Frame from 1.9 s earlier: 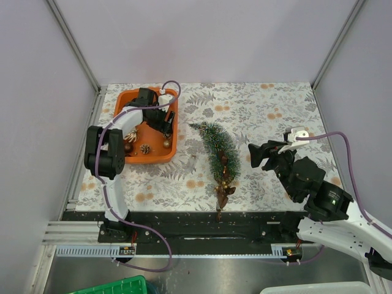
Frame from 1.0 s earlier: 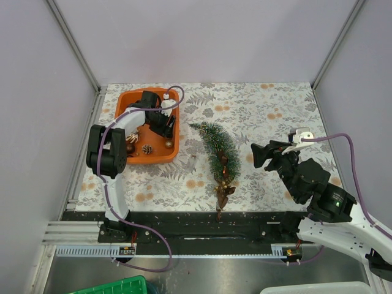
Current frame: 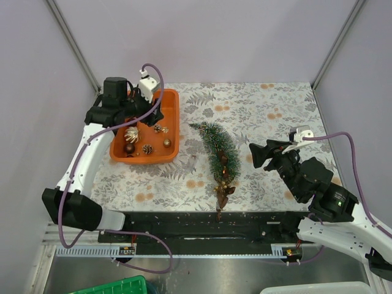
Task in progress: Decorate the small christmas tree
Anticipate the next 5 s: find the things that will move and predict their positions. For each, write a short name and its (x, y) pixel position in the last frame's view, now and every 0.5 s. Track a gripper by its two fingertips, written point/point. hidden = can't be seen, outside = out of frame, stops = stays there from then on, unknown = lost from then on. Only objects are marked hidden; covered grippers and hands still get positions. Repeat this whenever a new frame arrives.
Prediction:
frosted pine cone: (157, 128) (161, 125) hidden hidden hidden (170, 123) (168, 123) hidden hidden (173, 123) (171, 131)
robot's left gripper: (154, 108)/(164, 116) (154, 122)/(166, 126) (157, 119)/(168, 123) (160, 121)/(169, 125) (163, 123)/(170, 126) (164, 124)/(168, 126) (159, 115)/(168, 119) (163, 124)/(176, 128) (166, 122)/(175, 125) (169, 123)/(173, 125) (168, 119)/(172, 120)
robot's right gripper: (250, 143)/(266, 140) (249, 143)/(266, 140) (244, 144)/(261, 140) (244, 145)/(261, 141) (245, 146)/(262, 142) (245, 146)/(261, 142) (245, 146)/(261, 142) stops

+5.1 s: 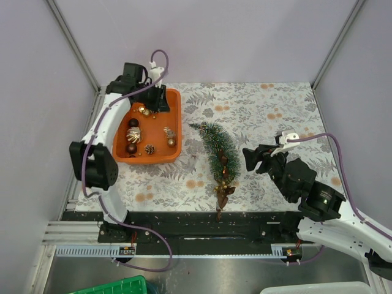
frosted pine cone: (171, 134) (151, 134) (151, 134) (151, 134) (151, 134) (150, 135) (150, 130) (150, 121) (154, 111) (172, 114) (177, 115)
robot's left gripper: (167, 109)/(170, 110) (161, 105)/(167, 108) (150, 130)/(163, 133) (149, 130)/(162, 132) (145, 130)/(156, 132) (146, 132)/(156, 134) (148, 135)/(154, 136) (148, 121)/(154, 123) (152, 106)/(158, 109) (170, 111)/(174, 116) (177, 111)/(180, 118)

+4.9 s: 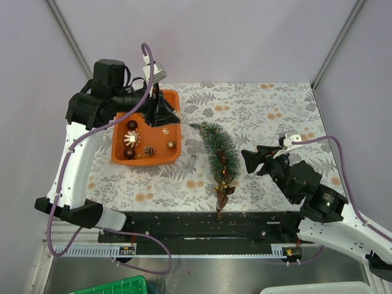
frosted pine cone: (177, 115) (176, 116) (180, 117) (181, 116) (181, 115) (179, 115) (180, 118) (184, 121) (186, 124) (197, 153) (209, 183)
robot's left gripper: (176, 112)/(180, 119) (176, 112)/(179, 120) (180, 113)/(183, 120) (182, 110)/(184, 117) (182, 112)/(184, 118) (179, 111)/(182, 118) (180, 115)/(182, 122) (184, 117)/(186, 123) (188, 122)/(190, 128) (191, 126)/(193, 131) (189, 121)/(194, 132)

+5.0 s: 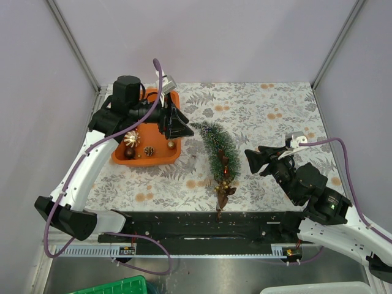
orange plastic bin: (146, 127) (146, 127) (146, 127) (146, 127) (147, 127) (148, 127) (148, 127) (148, 127) (148, 127) (178, 130) (191, 131)
frosted pine cone: (209, 182) (210, 212) (211, 216) stops
frosted pine cone: (149, 151) (149, 151) (149, 151) (149, 151) (151, 151) (152, 151) (151, 149) (149, 146) (148, 146) (179, 148) (190, 146)
large ribbed gold bauble: (132, 139) (132, 139) (132, 139) (132, 139) (132, 139) (132, 139) (132, 139) (132, 139) (132, 139) (165, 136) (188, 130)
small gold bauble: (171, 145) (171, 145) (171, 145) (171, 145) (171, 145) (171, 145) (171, 145) (171, 145) (171, 145) (193, 140) (204, 137)
robot's left gripper: (189, 121)/(194, 132) (179, 123)/(187, 137) (155, 127)/(166, 138) (143, 125)/(159, 131) (143, 145)/(157, 150) (155, 150)/(155, 150) (135, 112)/(152, 117) (106, 135)/(126, 135) (116, 144)/(125, 142) (146, 142)/(151, 143) (161, 137)/(171, 139)
robot's right gripper: (245, 150)/(258, 146) (245, 150)/(258, 146) (240, 157)/(255, 151) (244, 164)/(260, 159) (242, 149)/(260, 145) (239, 125)/(260, 121) (248, 93)/(268, 93) (247, 95)/(263, 99) (247, 102)/(262, 105) (245, 107)/(260, 110) (234, 123)/(247, 126)

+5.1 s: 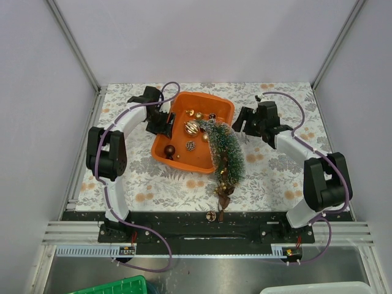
orange plastic bin: (193, 132) (192, 132) (209, 124) (243, 116) (272, 124) (269, 130) stops
small green christmas tree: (225, 151) (225, 152) (242, 152) (241, 148) (242, 150) (241, 152) stops
frosted pine cone: (190, 145) (192, 149) (210, 143) (222, 128) hidden hidden hidden hidden hidden hidden hidden
large ribbed gold bauble: (192, 128) (189, 117) (196, 120) (228, 116) (260, 120) (262, 130) (266, 135) stops
small gold bauble: (206, 137) (205, 145) (217, 128) (241, 109) (273, 120) (277, 125) (277, 126) (277, 126) hidden hidden (279, 125)
robot's left gripper: (159, 135)/(171, 138) (152, 130)/(166, 133) (140, 124)/(155, 129) (140, 128)/(155, 133) (142, 128)/(156, 133) (142, 128)/(156, 133) (141, 128)/(156, 133) (145, 128)/(158, 133) (186, 119)/(196, 131) (214, 123)/(220, 132) (219, 126)/(221, 134)
robot's right gripper: (233, 126)/(246, 129) (220, 126)/(227, 127) (240, 112)/(243, 113) (273, 113)/(276, 114) (299, 138)/(304, 143) (289, 141)/(298, 153) (281, 115)/(291, 125) (275, 122)/(283, 130) (275, 126)/(281, 131) (280, 122)/(282, 124) (276, 119)/(278, 121)

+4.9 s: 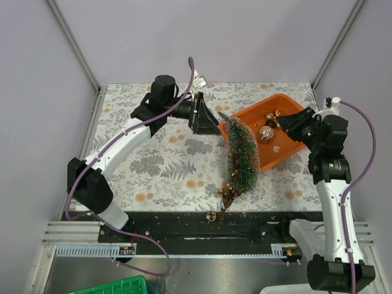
small green christmas tree: (242, 153) (242, 153) (240, 156) (231, 158) (201, 150) (198, 153) (198, 148) stops
brown ribbon and gold berry sprig: (229, 190) (229, 190) (228, 191) (218, 190) (185, 179) (184, 179) (183, 176) stops
robot's left gripper: (219, 124)/(222, 132) (227, 125)/(229, 134) (237, 123)/(238, 126) (231, 123)/(232, 123) (198, 118)/(198, 118) (188, 117)/(192, 123) (184, 114)/(192, 123) (178, 110)/(188, 120) (151, 94)/(164, 101) (147, 99)/(160, 107) (146, 102)/(159, 110)
robot's right gripper: (277, 118)/(280, 119) (277, 123)/(283, 128) (280, 125)/(286, 131) (280, 124)/(286, 130) (277, 121)/(283, 127) (277, 117)/(290, 129) (276, 121)/(288, 130) (277, 124)/(286, 131) (275, 129)/(281, 135) (275, 127)/(284, 134) (277, 127)/(283, 132)

